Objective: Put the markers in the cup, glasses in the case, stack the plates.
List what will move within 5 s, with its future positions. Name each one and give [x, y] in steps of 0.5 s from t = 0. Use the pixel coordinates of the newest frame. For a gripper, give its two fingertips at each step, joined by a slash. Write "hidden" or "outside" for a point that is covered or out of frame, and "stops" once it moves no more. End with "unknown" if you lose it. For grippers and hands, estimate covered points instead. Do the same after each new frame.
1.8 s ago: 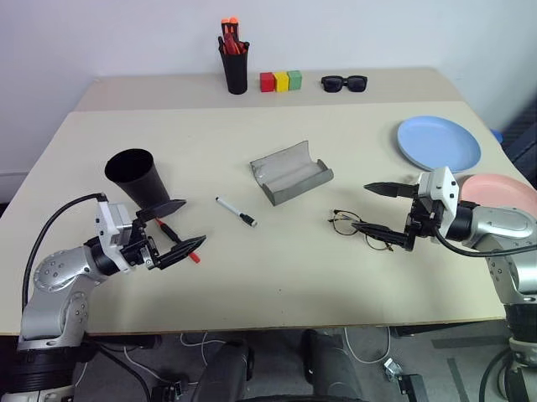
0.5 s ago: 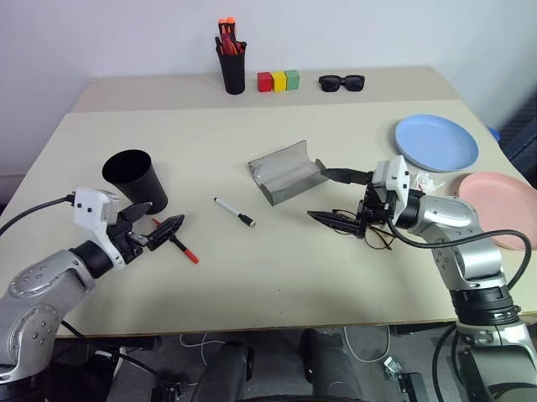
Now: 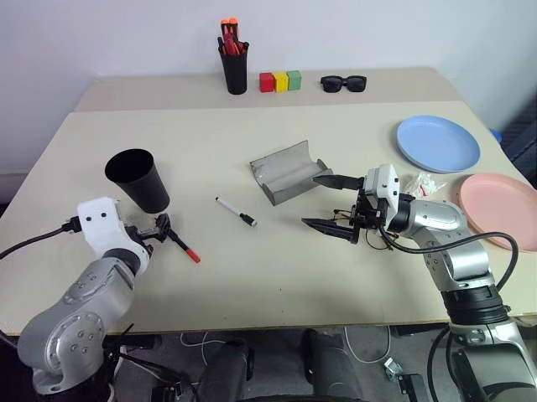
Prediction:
red and black marker: [177, 240] [177, 240] [175, 246] [198, 199] [125, 87] [105, 110] [116, 166] hidden [124, 183] stops
white marker with black cap: [236, 212] [236, 212] [236, 212] [236, 212] [236, 212] [236, 212] [236, 212] [236, 212] [236, 212] [233, 217] [230, 222]
left gripper: [144, 224]/[166, 216] [158, 234]/[177, 222] [167, 231]/[174, 229] [199, 182]/[206, 182] [117, 66]/[129, 66] [95, 95]/[107, 95] [93, 113]/[119, 116] [123, 108]/[169, 125] [246, 174]/[258, 214] [247, 195]/[256, 223] [248, 215]/[253, 232]
right gripper: [312, 179]/[301, 219] [313, 182]/[301, 221] [314, 183]/[301, 223] [321, 194]/[313, 231] [321, 189]/[312, 224] [319, 188]/[309, 224] [318, 186]/[308, 223] [319, 185]/[308, 222] [326, 193]/[316, 229] [329, 192]/[319, 228] [333, 190]/[321, 226]

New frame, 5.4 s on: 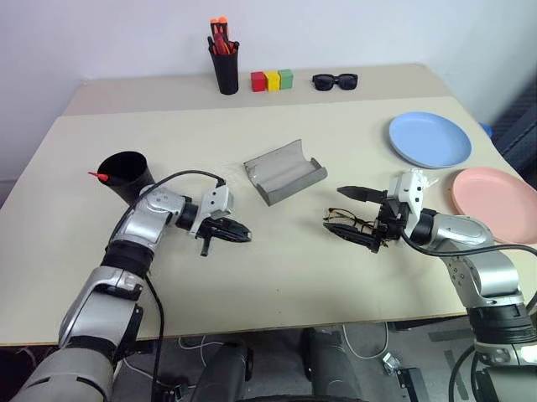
white marker with black cap: [228, 226] [178, 160] [108, 93] [110, 133] [125, 162] hidden [133, 174] stops
gray glasses case: [285, 173] [285, 173] [285, 173] [285, 173] [285, 173] [285, 173] [285, 173] [278, 177] [263, 192] [258, 212] [256, 220]
left gripper: [249, 232]/[251, 240] [190, 143]/[197, 149] [107, 56]/[122, 59] [97, 85]/[115, 88] [105, 89]/[140, 98] [175, 107]/[215, 123] [285, 156]/[307, 173] [286, 186]/[297, 195] [263, 206]/[266, 212] [252, 216]/[253, 235] [246, 206]/[247, 243]
right gripper: [336, 189]/[323, 224] [334, 187]/[321, 221] [332, 184]/[318, 219] [326, 184]/[314, 220] [327, 185]/[314, 220] [343, 181]/[328, 214] [370, 174]/[350, 205] [373, 174]/[351, 205] [367, 171]/[346, 202] [363, 172]/[343, 204] [362, 185]/[346, 219]

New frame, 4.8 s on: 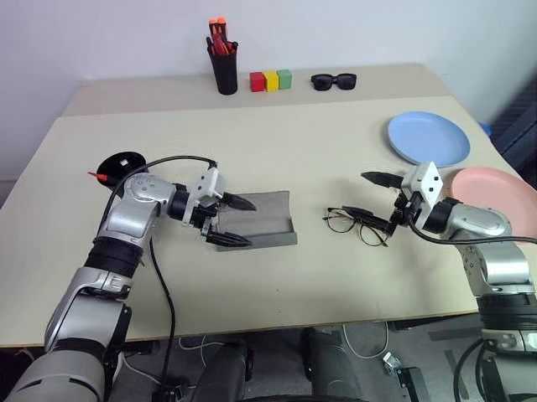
gray glasses case: [256, 220] [256, 220] [256, 220] [256, 220] [256, 220] [256, 220] [256, 220] [256, 220] [256, 220] [254, 230] [256, 242]
thin-framed eyeglasses: [357, 227] [357, 227] [357, 225] [358, 223] [281, 183] [251, 210] [253, 228] [253, 231] [253, 231] [252, 234] hidden
left gripper: [257, 209]/[253, 244] [231, 200]/[237, 243] [214, 203]/[224, 246] [206, 205]/[220, 248] [169, 212]/[188, 246] [172, 213]/[192, 248] [176, 202]/[197, 237] [222, 164]/[232, 175] [236, 167]/[239, 169] [239, 199]/[241, 201] [240, 183]/[244, 187]
right gripper: [361, 174]/[341, 208] [365, 202]/[353, 235] [362, 210]/[355, 229] [359, 214]/[357, 218] [286, 173]/[284, 178] [254, 201]/[253, 205] [261, 180]/[248, 209] [314, 165]/[297, 195] [315, 162]/[296, 193] [312, 158]/[292, 191] [318, 151]/[296, 183]

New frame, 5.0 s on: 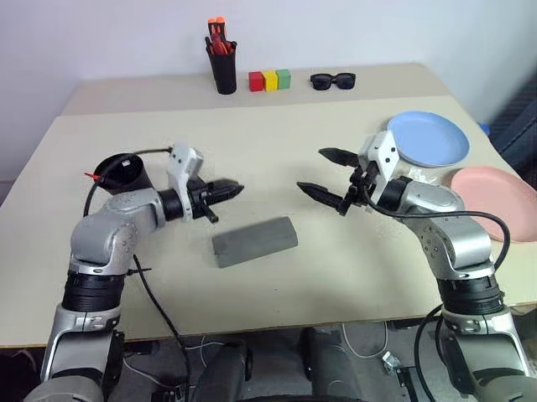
pink plate: [499, 205] [500, 205] [501, 205] [486, 180] [439, 126] [422, 133] stops
crumpled white tissue: [416, 181] hidden [416, 181] [415, 180] [411, 179] [407, 178] [410, 170] [424, 131] [432, 130] [441, 129] [448, 128]
left gripper: [240, 183]/[244, 187] [234, 165]/[252, 187] [236, 168]/[251, 197] [239, 164]/[254, 195] [243, 154]/[263, 185] [240, 160]/[261, 188] [236, 161]/[255, 191] [234, 157]/[254, 187] [222, 175]/[240, 207] [210, 193]/[227, 226] [196, 215]/[211, 250]
right gripper: [318, 151]/[296, 183] [385, 154]/[366, 178] [442, 186]/[432, 201] [452, 175]/[448, 182] [411, 131]/[407, 138] [411, 132]/[388, 142] [415, 162]/[392, 175] [425, 132]/[415, 138] [391, 154]/[384, 173] [356, 176]/[354, 209] [326, 203]/[328, 246]

